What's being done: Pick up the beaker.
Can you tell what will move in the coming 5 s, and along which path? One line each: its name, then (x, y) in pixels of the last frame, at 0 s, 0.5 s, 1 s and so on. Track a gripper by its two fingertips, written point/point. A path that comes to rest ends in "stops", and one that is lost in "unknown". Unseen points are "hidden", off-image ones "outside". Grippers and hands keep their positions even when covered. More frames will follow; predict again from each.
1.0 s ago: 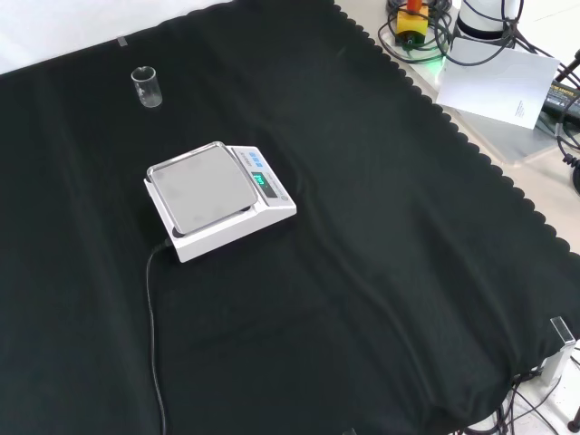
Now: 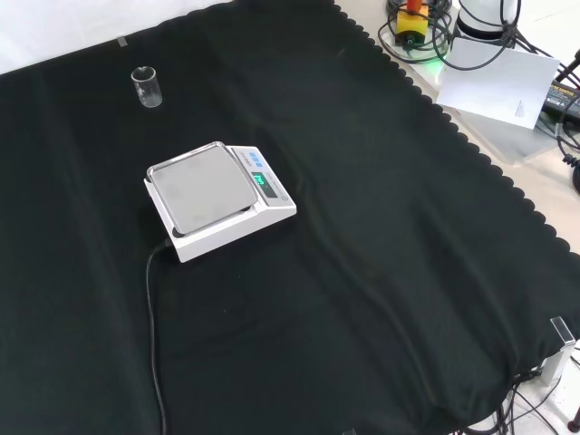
black and white robot gripper: outside outside (191, 0)/(239, 10) (175, 10)/(222, 20) (156, 24)/(200, 34) (137, 39)/(179, 49) (121, 45)/(174, 57) (117, 52)/(170, 63) (117, 64)/(167, 73) (116, 72)/(165, 81) (115, 75)/(163, 85)

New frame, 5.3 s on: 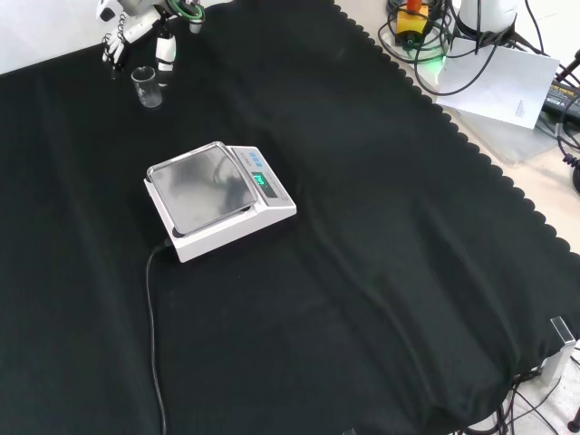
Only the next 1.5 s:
small clear glass beaker: (147, 87) (151, 84) (155, 82) (159, 79)
black and white robot gripper: (114, 77)/(162, 87) (123, 77)/(165, 85) (132, 78)/(168, 84) (140, 78)/(170, 82)

